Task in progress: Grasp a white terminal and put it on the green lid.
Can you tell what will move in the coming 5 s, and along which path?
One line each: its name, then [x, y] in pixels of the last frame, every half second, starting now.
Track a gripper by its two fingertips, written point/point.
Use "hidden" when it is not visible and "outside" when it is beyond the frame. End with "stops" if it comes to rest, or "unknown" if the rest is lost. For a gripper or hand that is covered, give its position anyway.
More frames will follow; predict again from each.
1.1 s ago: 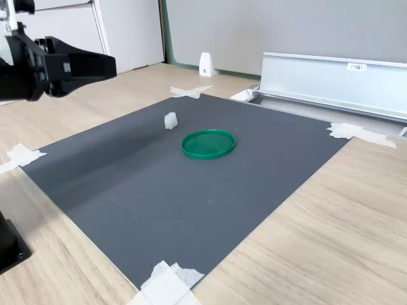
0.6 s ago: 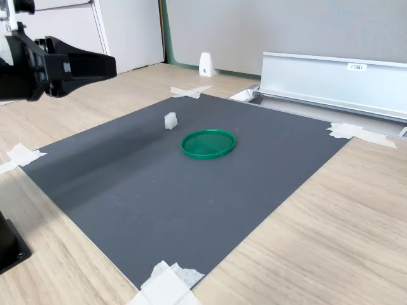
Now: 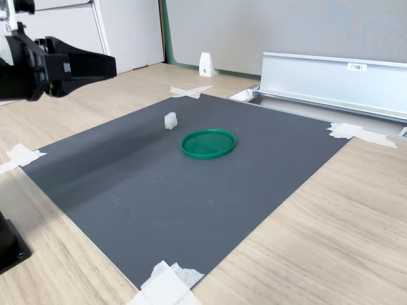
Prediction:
white terminal block: [170, 121] [170, 121] [170, 121] [170, 121] [170, 121] [170, 121] [170, 121] [170, 121] [173, 118] [184, 107] [196, 132]
gripper: [107, 66]/[107, 66] [107, 66]/[107, 66] [126, 26]/[126, 26] [148, 84]/[148, 84] [154, 80]/[184, 85] [137, 102]/[172, 106] [149, 105]/[184, 109] [151, 116]/[185, 120] [162, 119]/[178, 121] [184, 106]/[188, 107] [196, 132]/[201, 133]

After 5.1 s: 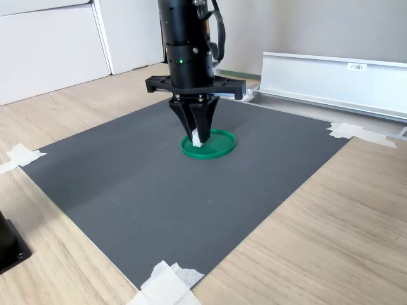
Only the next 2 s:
gripper: [197, 135]/[202, 135] [191, 134]/[214, 137] [191, 129]/[227, 131] [162, 22]/[167, 20] [104, 26]/[105, 26]

